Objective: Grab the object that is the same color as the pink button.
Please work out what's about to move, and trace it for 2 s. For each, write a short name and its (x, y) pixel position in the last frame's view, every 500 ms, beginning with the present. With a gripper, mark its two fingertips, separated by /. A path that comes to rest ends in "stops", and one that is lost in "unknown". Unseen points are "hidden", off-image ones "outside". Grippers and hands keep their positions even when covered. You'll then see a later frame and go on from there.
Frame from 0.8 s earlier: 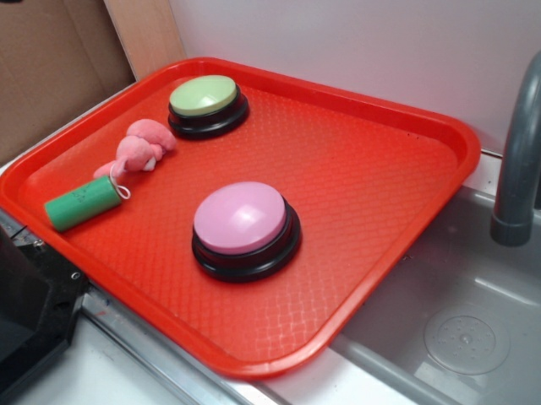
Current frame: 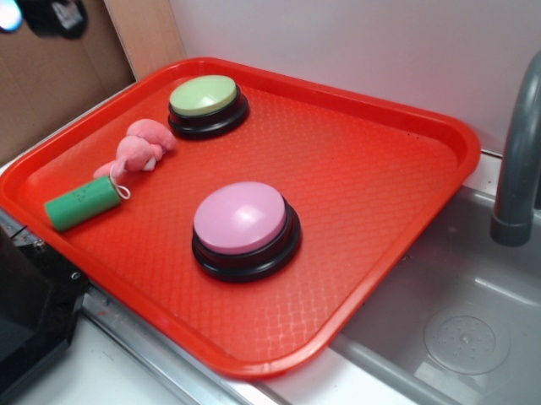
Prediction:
pink plush bunny: (139, 149) (139, 149) (139, 149) (137, 146) (118, 91)
robot's right gripper: (24, 45)/(77, 49) (81, 114)/(137, 111) (116, 158)/(170, 152) (137, 175)/(179, 169) (135, 139)/(169, 133)

